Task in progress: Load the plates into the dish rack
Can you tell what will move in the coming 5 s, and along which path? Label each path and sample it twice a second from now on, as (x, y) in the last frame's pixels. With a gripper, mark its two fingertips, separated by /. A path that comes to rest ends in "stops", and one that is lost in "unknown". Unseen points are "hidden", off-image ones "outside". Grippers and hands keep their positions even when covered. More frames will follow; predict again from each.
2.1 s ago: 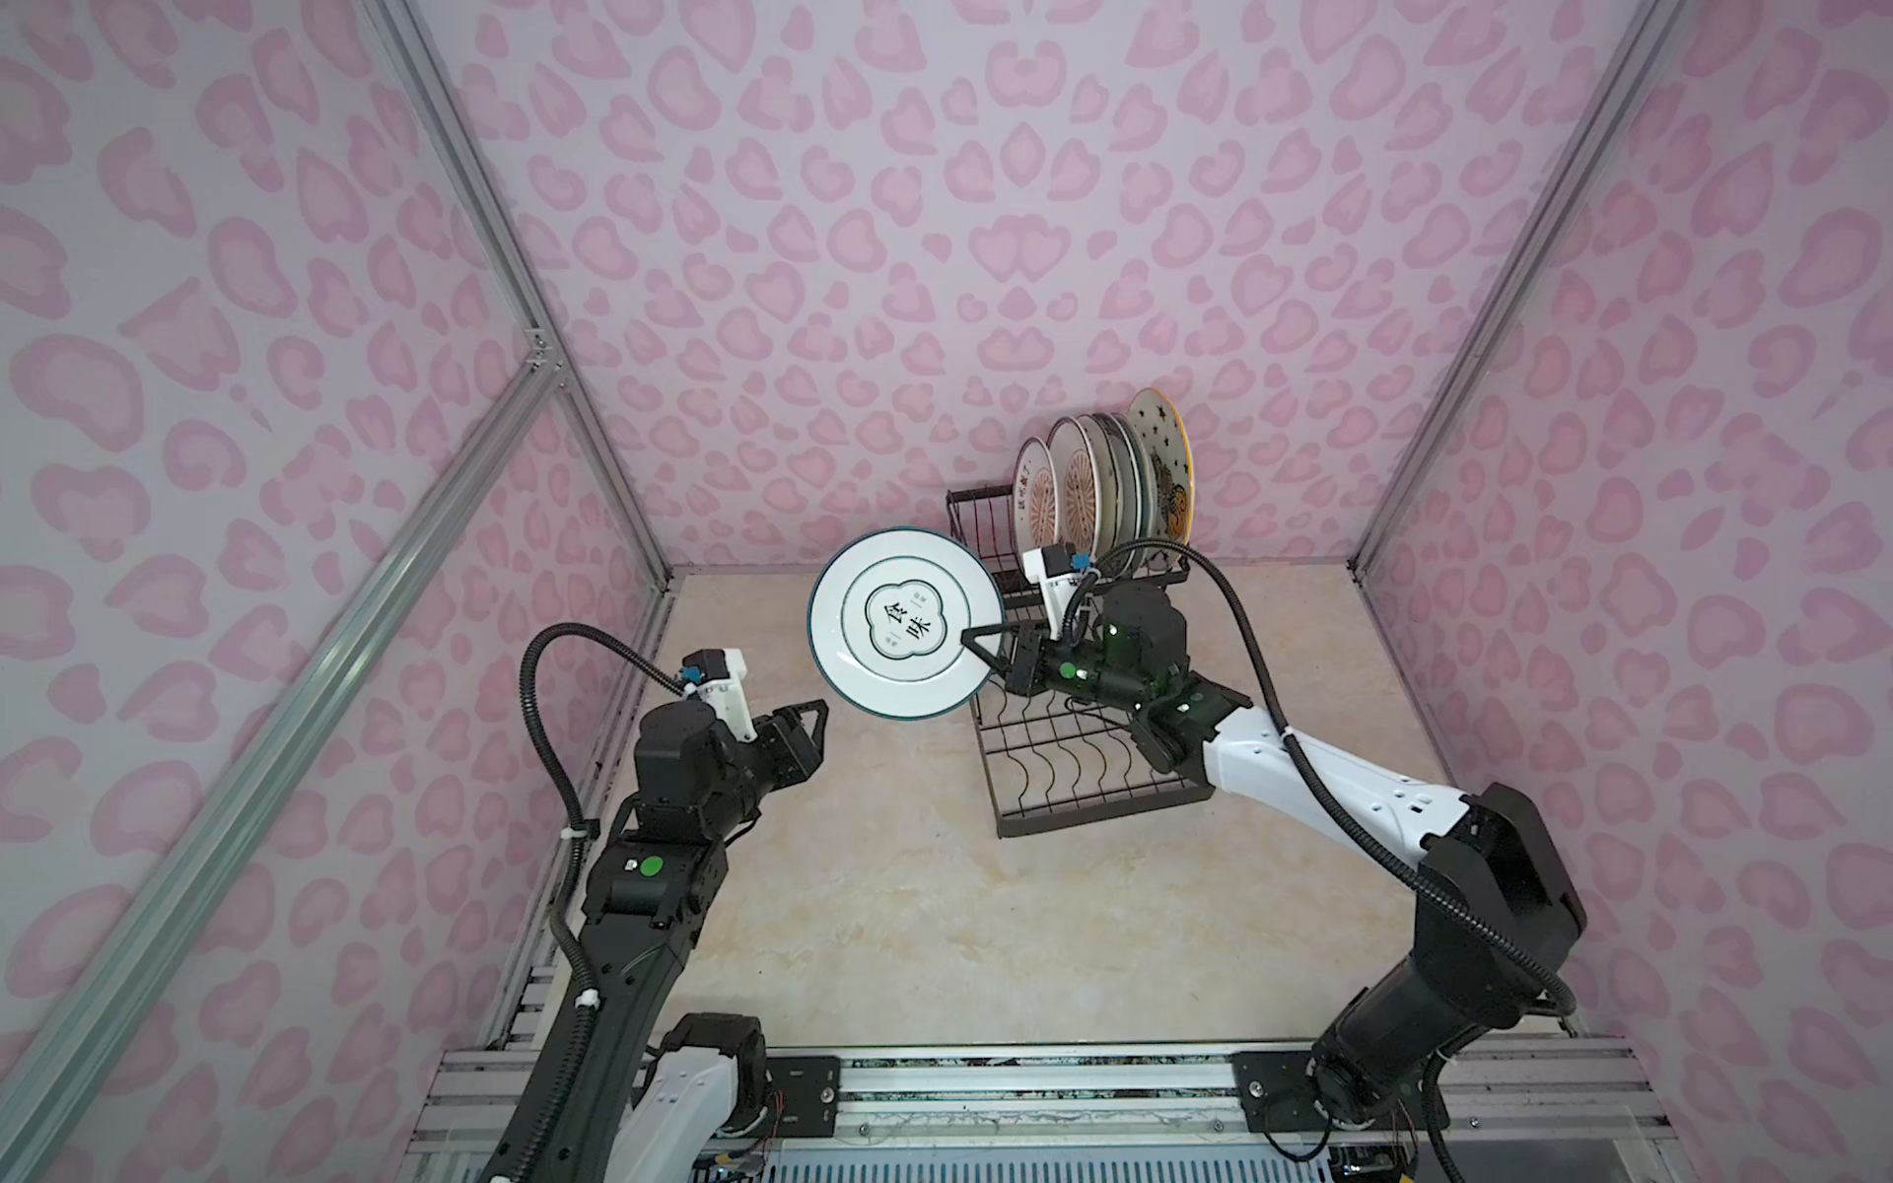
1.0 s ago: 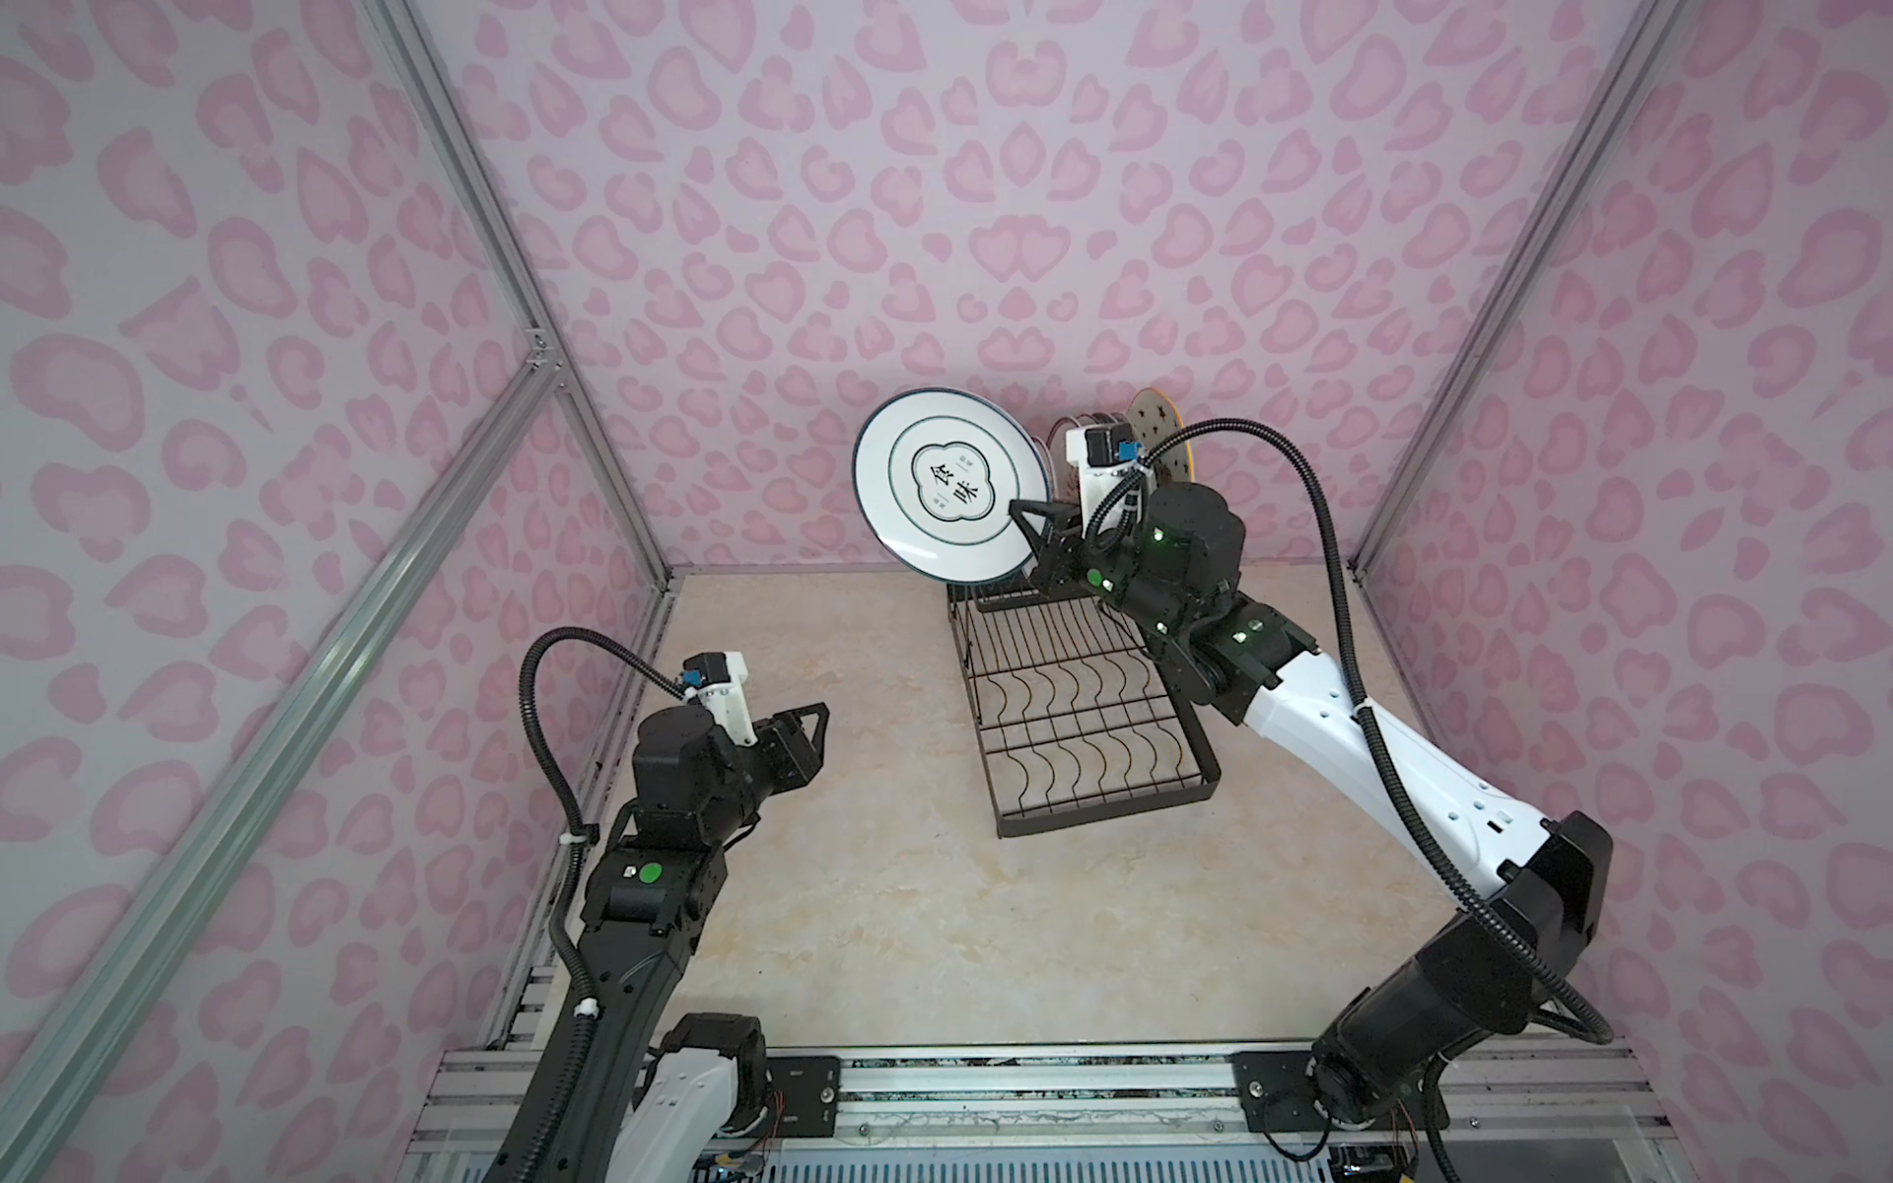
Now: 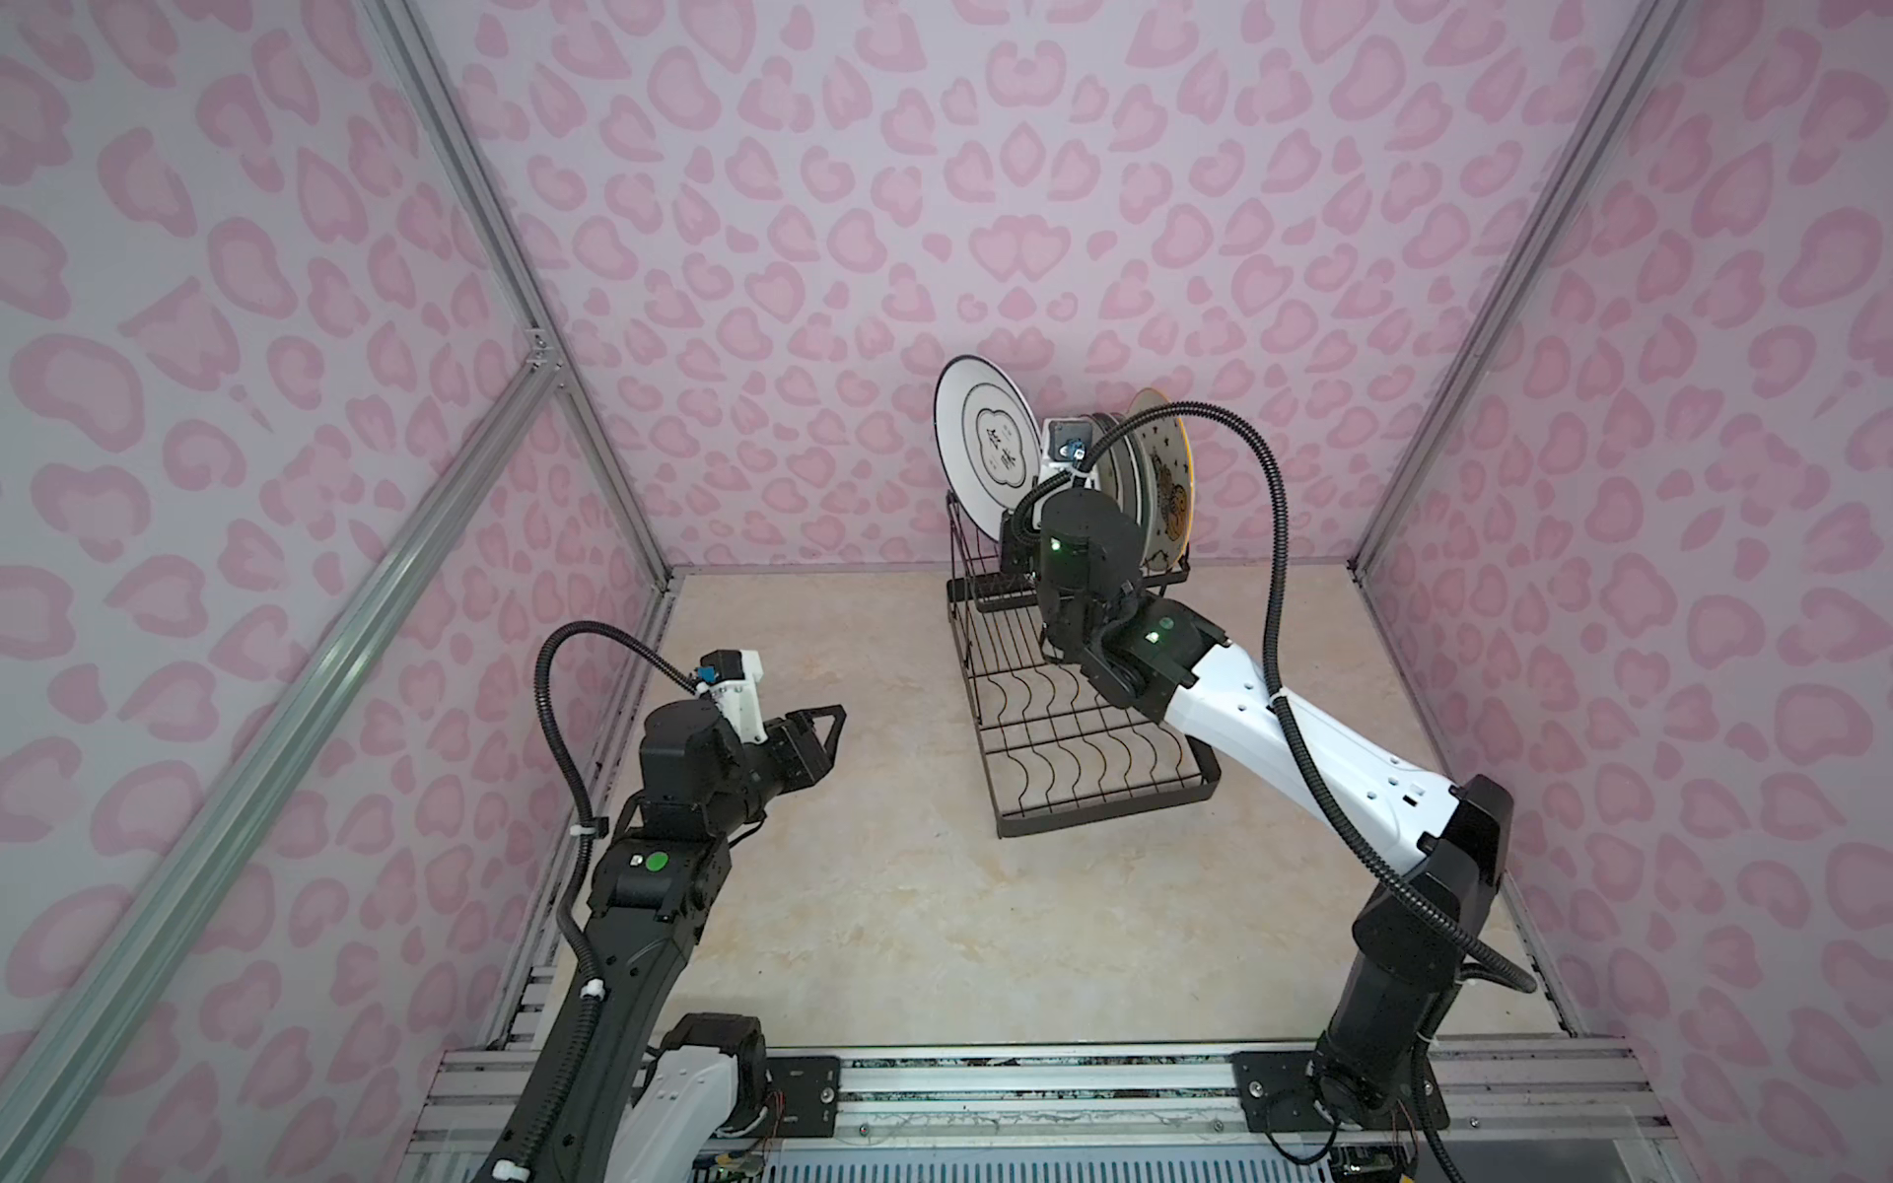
white plate with dark rim: (991, 452) (983, 457) (987, 463) (987, 474) (986, 487) (985, 500) (987, 502) (990, 504) (992, 507) (994, 509) hidden
robot's right gripper: (1035, 481)/(1039, 481) (1020, 485)/(1024, 486) (1019, 484)/(1023, 484) (1015, 490)/(1018, 490) (1010, 503)/(1013, 503) (1013, 511)/(1016, 511) (1012, 521)/(1015, 521) (1009, 524)/(1012, 524) stops

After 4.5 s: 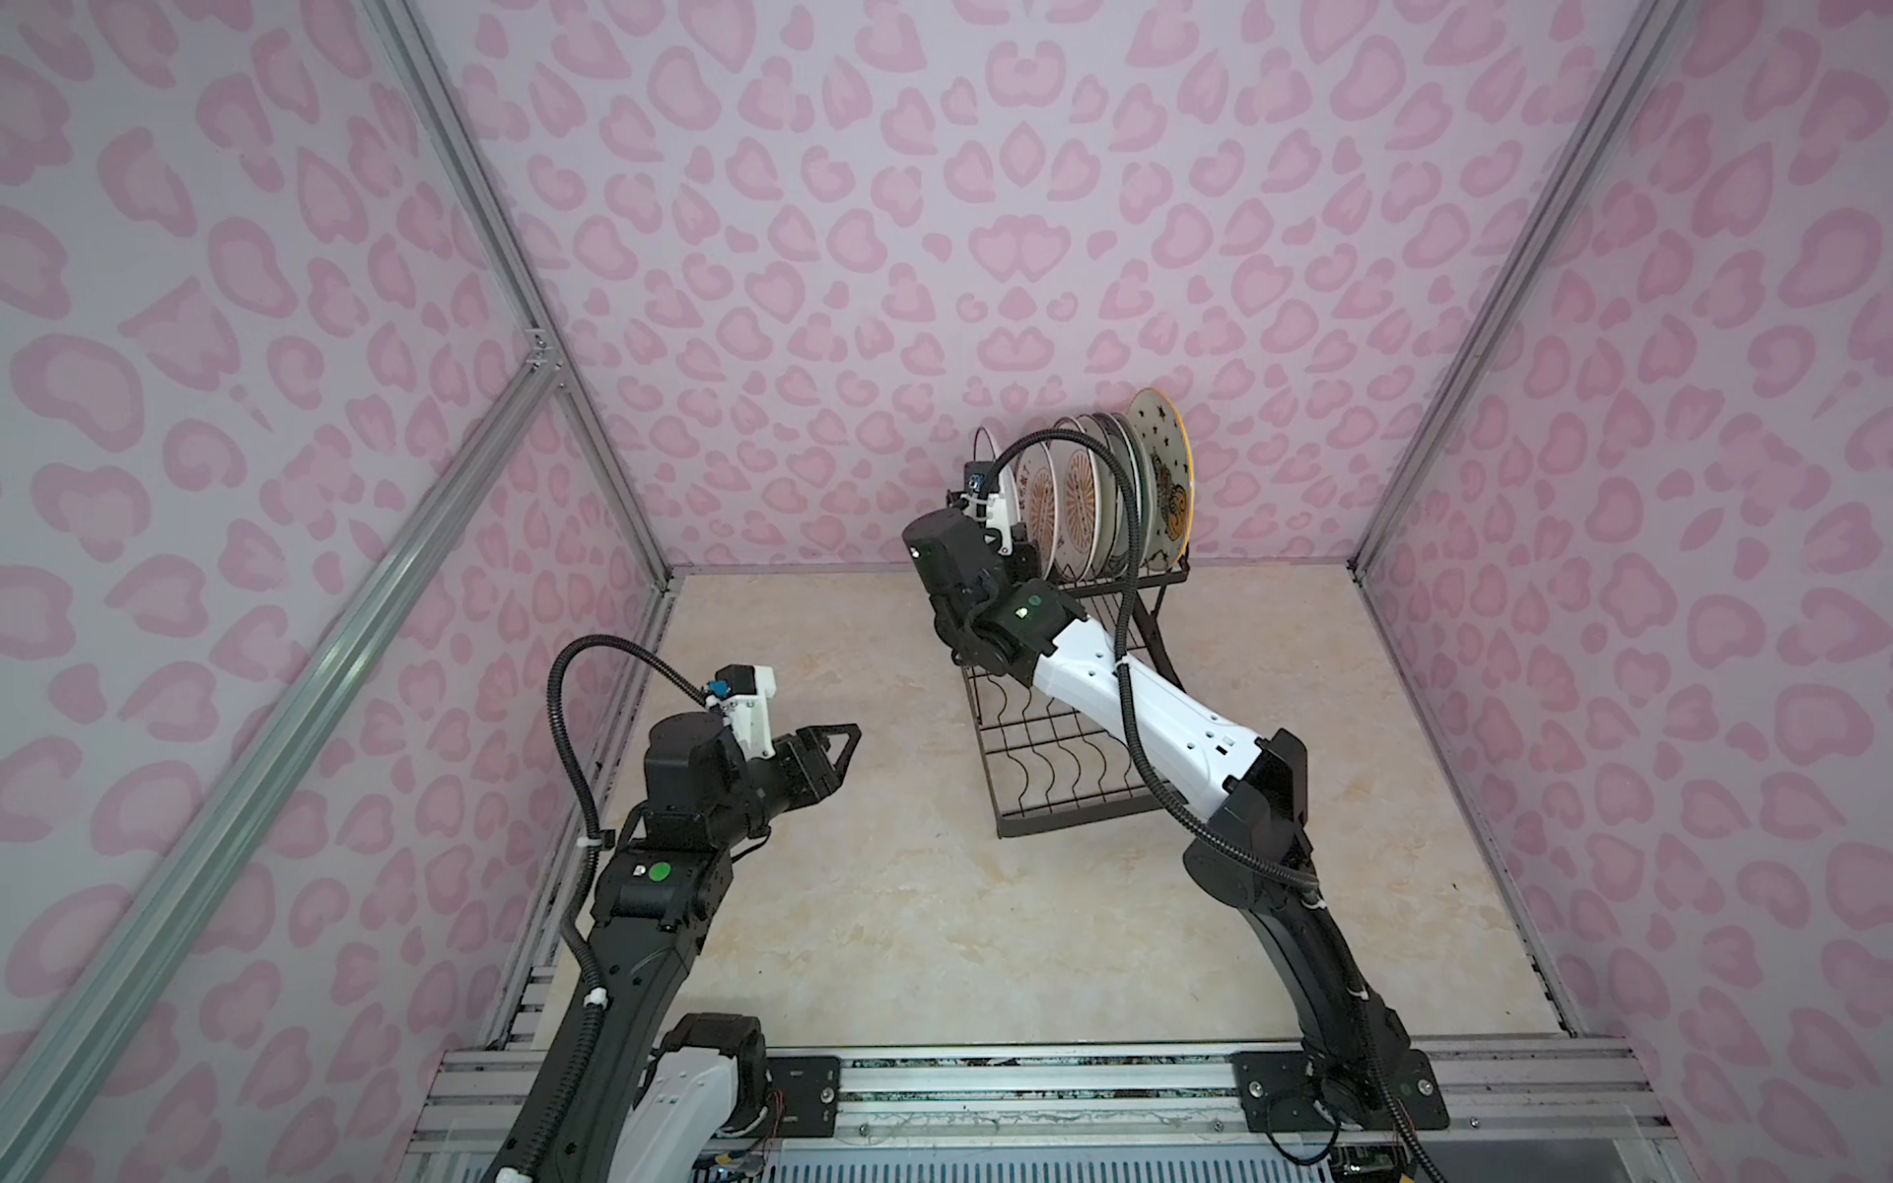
robot's left gripper: (829, 739)/(857, 730) (829, 739)/(857, 730) (832, 748)/(860, 736) (832, 733)/(860, 721) (828, 699)/(858, 687) (808, 673)/(866, 651) (794, 672)/(854, 645) (801, 667)/(861, 645) (785, 651)/(851, 634) (753, 642)/(828, 631) (729, 683)/(805, 669)
robot's right gripper: (998, 528)/(1020, 528) (996, 523)/(1024, 523) (992, 492)/(1023, 491) (1031, 453)/(1068, 450) (1174, 471)/(1226, 470) (1273, 532)/(1368, 548) (1324, 555)/(1418, 582) (1344, 563)/(1440, 592) (1371, 573)/(1472, 602) (1401, 576)/(1506, 610) (1377, 599)/(1475, 632)

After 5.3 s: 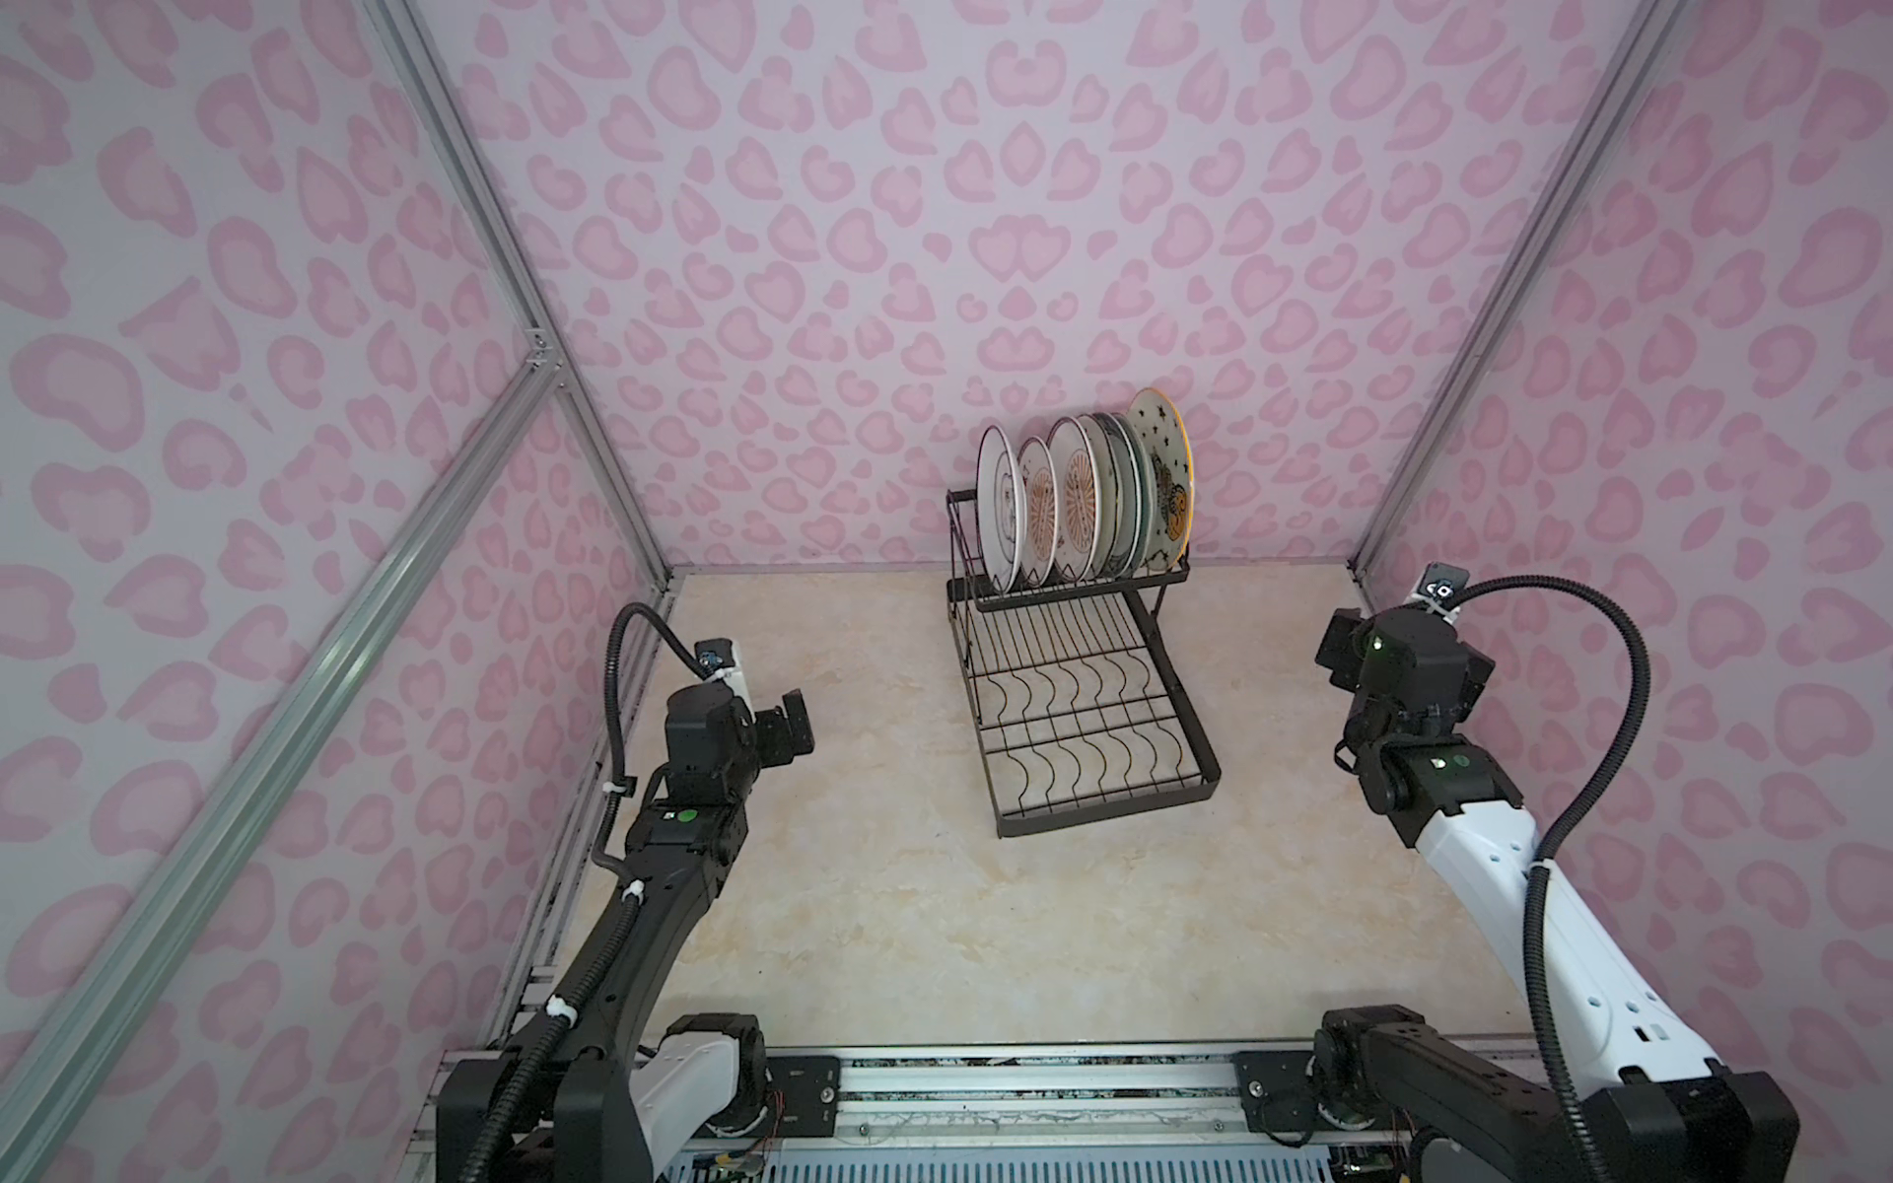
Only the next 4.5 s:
robot's right gripper: (1360, 616)/(1455, 648) (1350, 656)/(1437, 688) (1349, 661)/(1432, 694) (1344, 676)/(1428, 708) (1306, 727)/(1387, 753) (1264, 734)/(1342, 750) (1259, 712)/(1335, 723) (1252, 714)/(1326, 723) (1250, 714)/(1325, 723) (1268, 715)/(1345, 732)

